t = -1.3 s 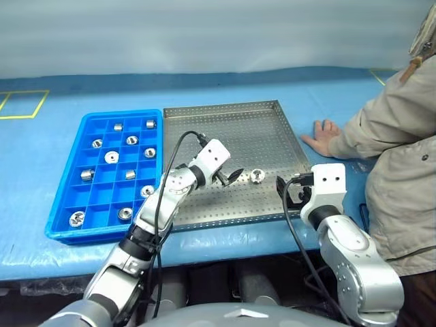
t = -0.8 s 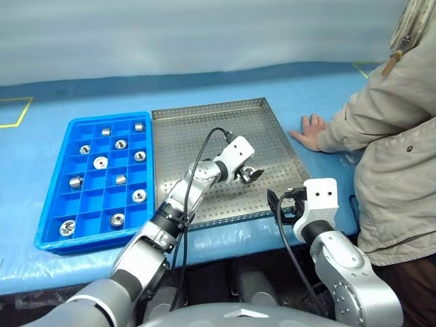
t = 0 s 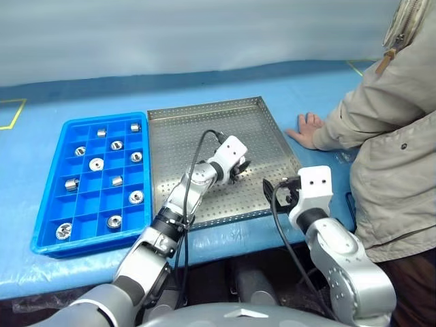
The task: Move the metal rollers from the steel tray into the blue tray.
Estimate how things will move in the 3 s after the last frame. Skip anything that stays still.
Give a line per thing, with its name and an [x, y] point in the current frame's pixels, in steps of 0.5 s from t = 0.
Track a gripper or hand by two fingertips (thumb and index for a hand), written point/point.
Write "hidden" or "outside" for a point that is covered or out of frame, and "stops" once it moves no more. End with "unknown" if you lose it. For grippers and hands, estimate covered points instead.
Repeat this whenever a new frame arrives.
left gripper: [238, 155]/[251, 161] [181, 146]/[196, 149] [135, 161]/[150, 162] [119, 173]/[134, 173] [118, 173]/[133, 174] [105, 166]/[137, 166] [115, 154]/[154, 158]
right gripper: [263, 181]/[265, 178] [222, 174]/[224, 172] [199, 178]/[201, 176] [196, 184]/[197, 182] [197, 184]/[199, 182] [199, 185]/[201, 183] [219, 179]/[221, 177]
person's hand: [285, 131]/[300, 115] [311, 141]/[329, 126] [328, 148]/[347, 133] [331, 150]/[351, 135] [330, 149]/[350, 134] [329, 149]/[348, 135] outside

